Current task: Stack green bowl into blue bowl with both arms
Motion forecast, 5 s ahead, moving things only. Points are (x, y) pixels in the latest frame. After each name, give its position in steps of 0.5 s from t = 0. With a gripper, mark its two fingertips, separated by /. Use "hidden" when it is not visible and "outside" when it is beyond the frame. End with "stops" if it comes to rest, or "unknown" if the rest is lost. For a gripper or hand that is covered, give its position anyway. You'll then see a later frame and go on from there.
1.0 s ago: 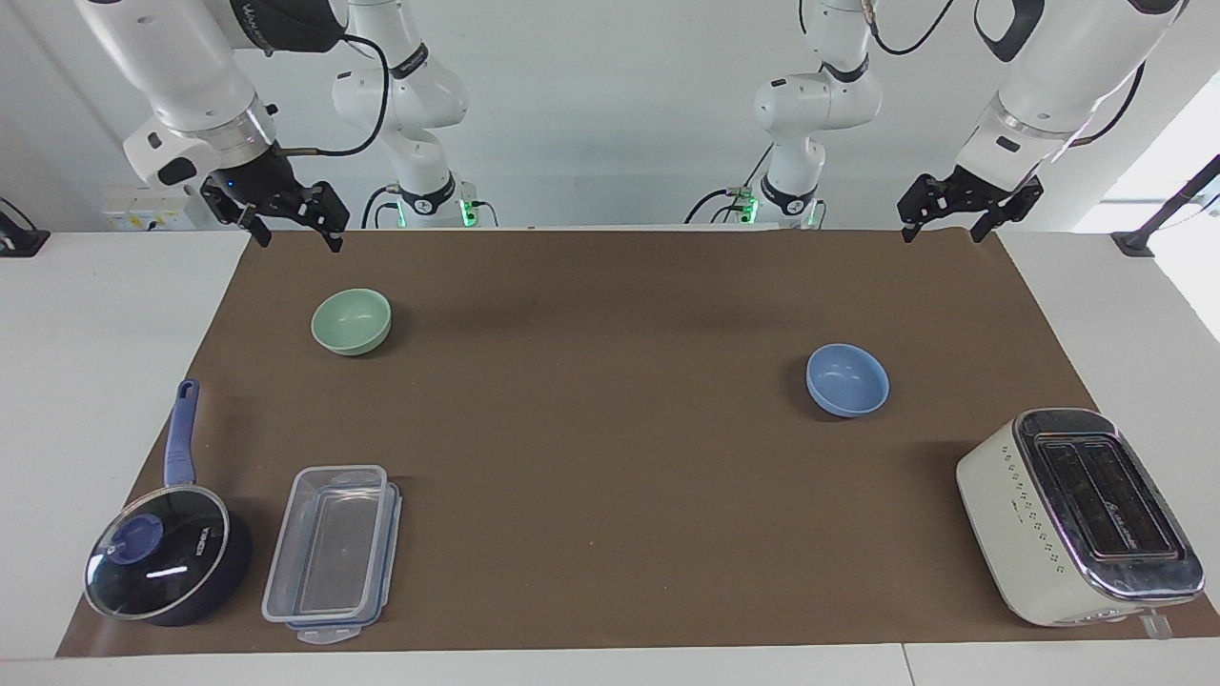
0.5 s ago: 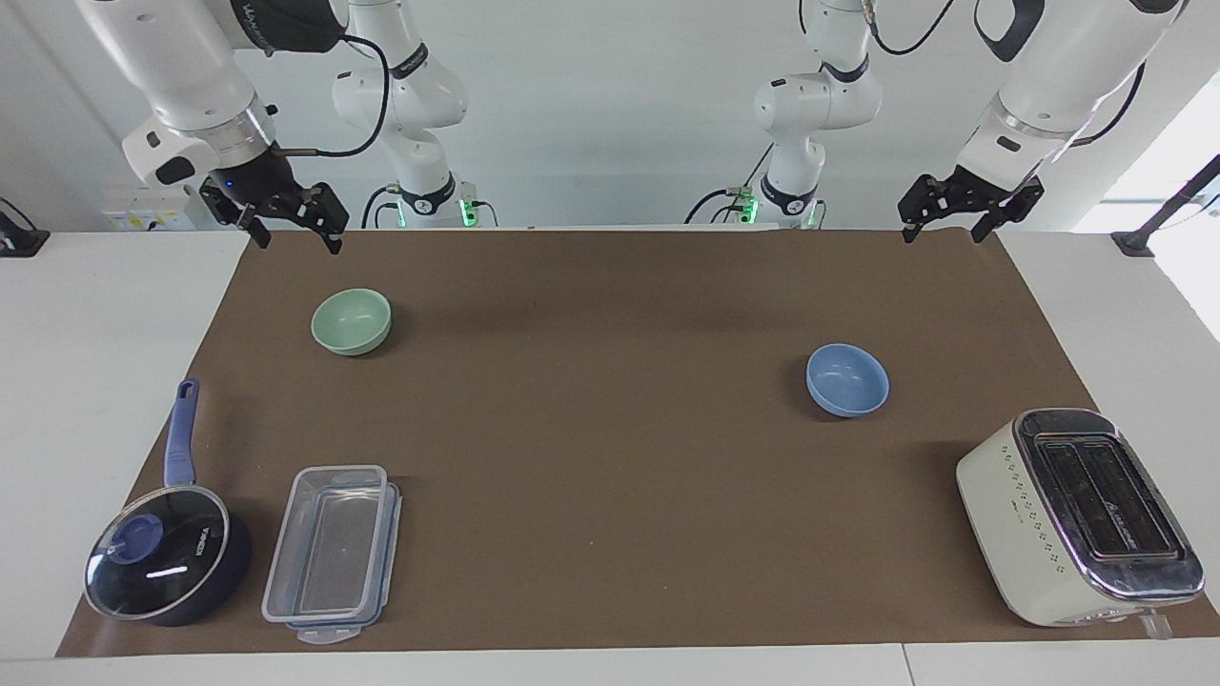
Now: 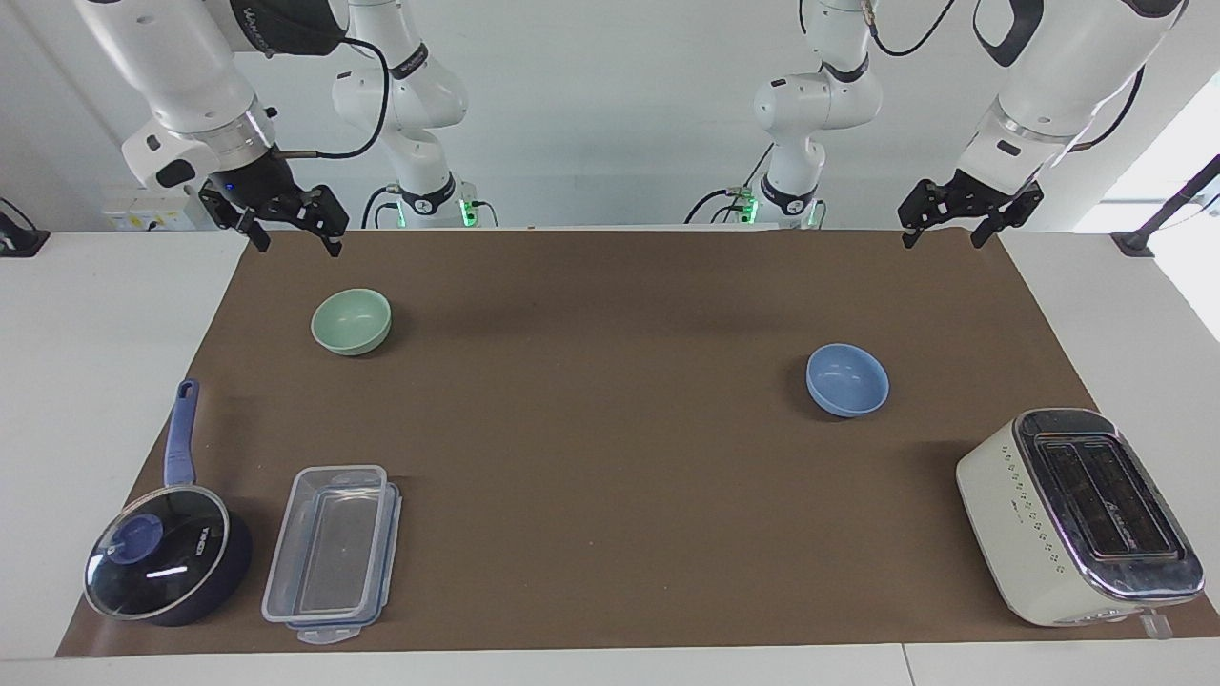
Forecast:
green bowl: (351, 322) (351, 322) (351, 322) (351, 322) (351, 322) (351, 322) (351, 321) (355, 309) (384, 298) (466, 295) (554, 310)
blue bowl: (846, 379) (846, 379) (846, 379) (846, 379) (841, 378) (825, 373) (754, 368) (621, 344) (607, 349) stops
robot's left gripper: (911, 245)/(976, 243) (894, 297)/(952, 295) (865, 357)/(915, 355) (859, 372)/(891, 371) (868, 374)/(880, 373) (868, 374)/(870, 373) (788, 366)/(790, 365) (650, 341)/(652, 340) (639, 350)/(641, 349) (632, 353)/(654, 350) (714, 359)/(762, 348)
robot's right gripper: (267, 246)/(334, 251) (268, 246)/(334, 251) (280, 267)/(342, 273) (303, 281)/(357, 288) (283, 299)/(332, 305) (289, 314)/(339, 313) (299, 321)/(327, 319) (321, 313)/(323, 313) (342, 303)/(345, 302) (437, 297)/(439, 297) (520, 312)/(522, 311)

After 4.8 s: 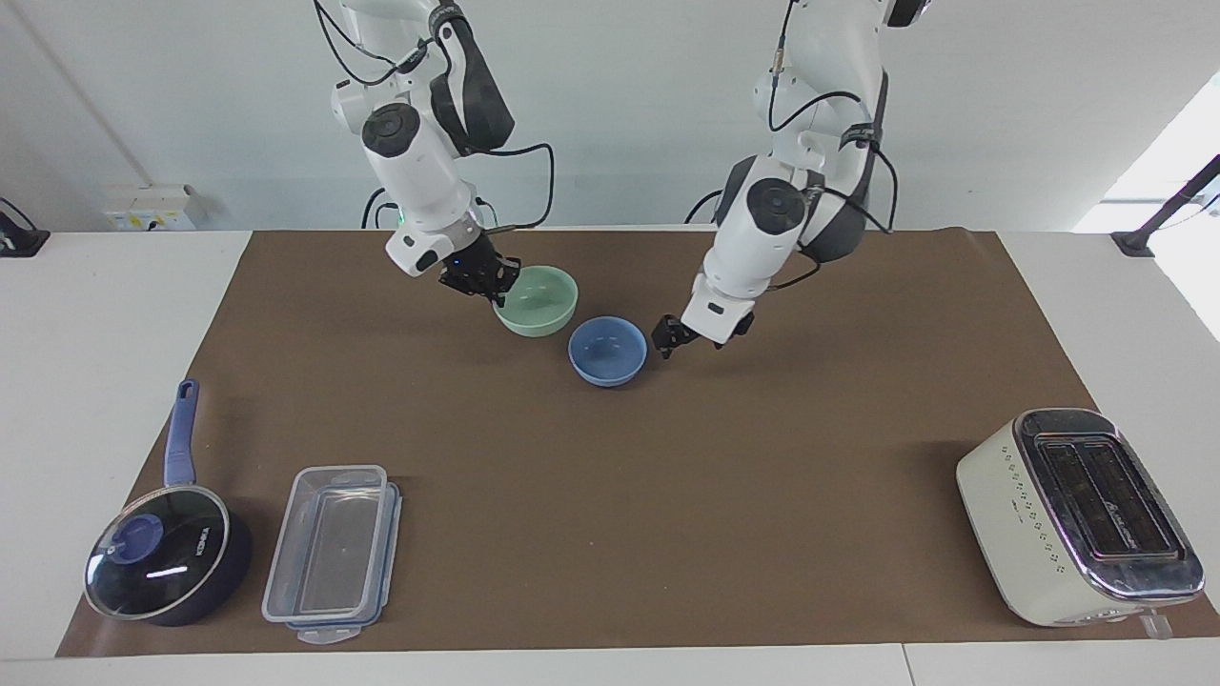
green bowl: (536, 299) (593, 334) (606, 335) stops
robot's left gripper: (667, 357)/(714, 348) (801, 353)/(852, 345) (874, 305)/(934, 305) (883, 276)/(945, 277) stops
robot's right gripper: (497, 304)/(499, 304) (554, 335)/(557, 335) (570, 332)/(572, 332) (569, 337)/(572, 338) (570, 336)/(572, 336) (544, 323)/(582, 325) (427, 309)/(480, 310) (334, 300)/(390, 307) (294, 277)/(355, 286) (285, 265)/(349, 274) (282, 262)/(346, 271)

